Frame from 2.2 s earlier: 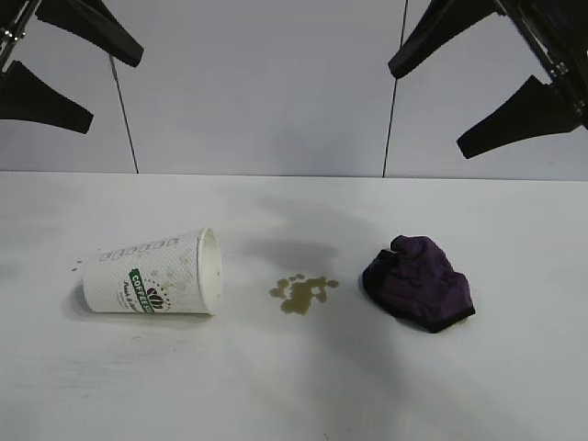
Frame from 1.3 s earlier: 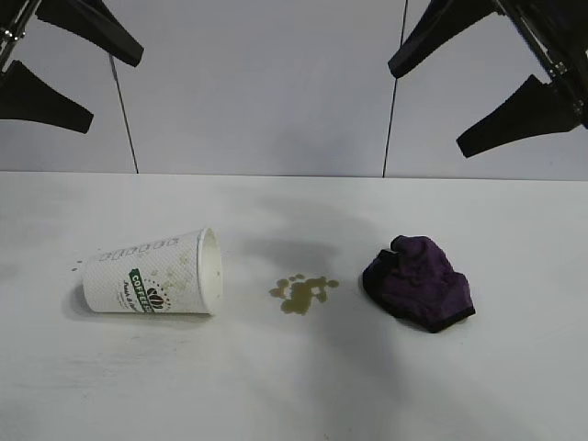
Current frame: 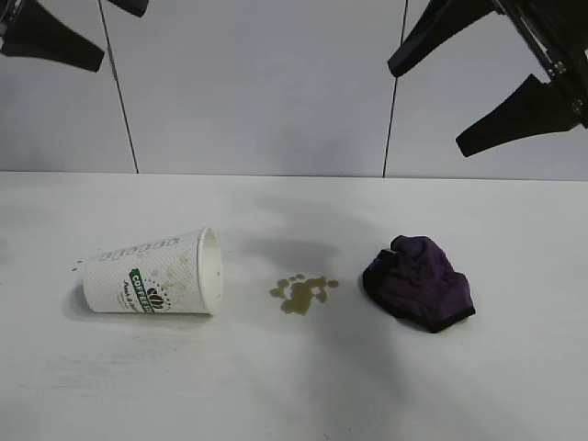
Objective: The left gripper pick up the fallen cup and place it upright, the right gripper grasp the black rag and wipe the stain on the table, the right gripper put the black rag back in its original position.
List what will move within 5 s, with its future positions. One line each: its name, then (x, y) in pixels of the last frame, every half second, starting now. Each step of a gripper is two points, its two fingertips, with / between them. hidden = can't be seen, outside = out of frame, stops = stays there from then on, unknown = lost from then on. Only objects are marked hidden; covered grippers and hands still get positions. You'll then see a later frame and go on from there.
white paper coffee cup: (153, 275) (153, 275) (153, 275) (153, 275) (154, 273) (154, 271) (154, 271) (141, 237) (110, 160) (80, 84) (81, 79)
left gripper: (144, 8)/(100, 62) (168, 74)/(133, 136) (191, 140)/(165, 210) (203, 197)/(180, 272) (201, 230)/(181, 303) (204, 229)/(196, 300) (202, 235)/(192, 305) (181, 203)/(172, 262) (138, 117)/(138, 156) (96, 31)/(104, 49) (91, 23)/(103, 40)

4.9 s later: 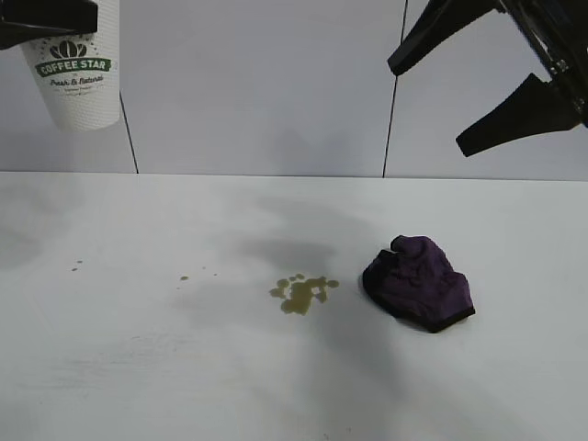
white paper coffee cup: (74, 60) (100, 141) (106, 193) (107, 228) (107, 228) (107, 233) (107, 238) stops
left gripper: (86, 0)/(97, 18) (107, 95)/(120, 110) (115, 149)/(129, 171) (119, 181)/(133, 208) (114, 188)/(128, 218) (93, 220)/(106, 255) (73, 251)/(84, 291) outside outside outside outside

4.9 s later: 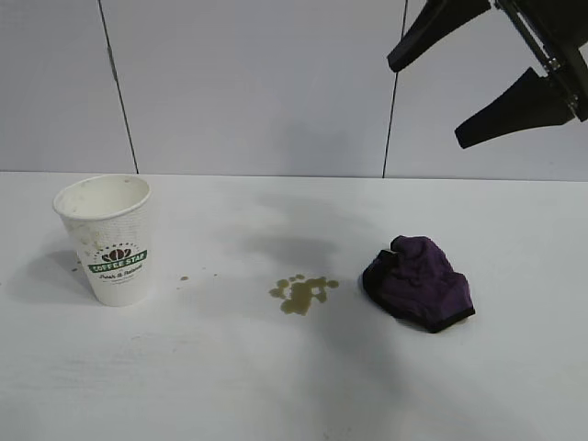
dark purple rag with black trim: (419, 284) (419, 284) (419, 284) (419, 284) (419, 284) (419, 284) (419, 284) (396, 276) (362, 265) (328, 253) (300, 269)
right gripper: (391, 65)/(459, 140) (409, 90)/(480, 152) (427, 115)/(501, 163) (421, 166)/(497, 194) (394, 234)/(470, 243) (387, 260)/(460, 266) (384, 265)/(457, 272) (365, 257)/(422, 262) (339, 242)/(372, 245) (313, 228)/(322, 228) (294, 246)/(303, 246)

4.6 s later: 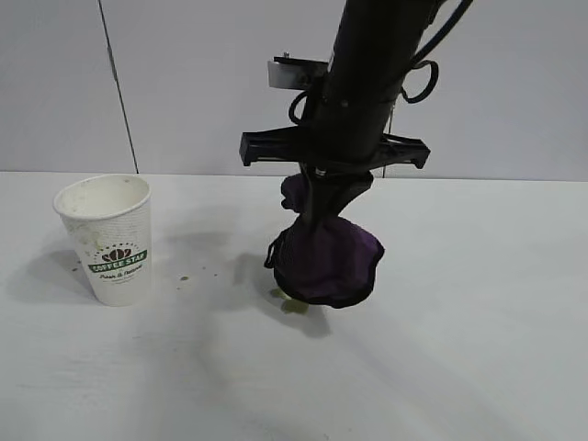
dark purple rag with black trim: (324, 251) (297, 271) (270, 291) (322, 277) (383, 255) (333, 269) (283, 283) (269, 288) (303, 280) (335, 272) (335, 272)
right gripper: (310, 224)/(318, 224) (292, 249)/(300, 249) (274, 275)/(283, 273) (322, 261)/(331, 258) (380, 244)/(390, 242) (330, 259)/(339, 256) (280, 273)/(289, 271) (266, 275)/(277, 274) (299, 262)/(314, 262) (332, 247)/(352, 246) (364, 168)/(424, 156)

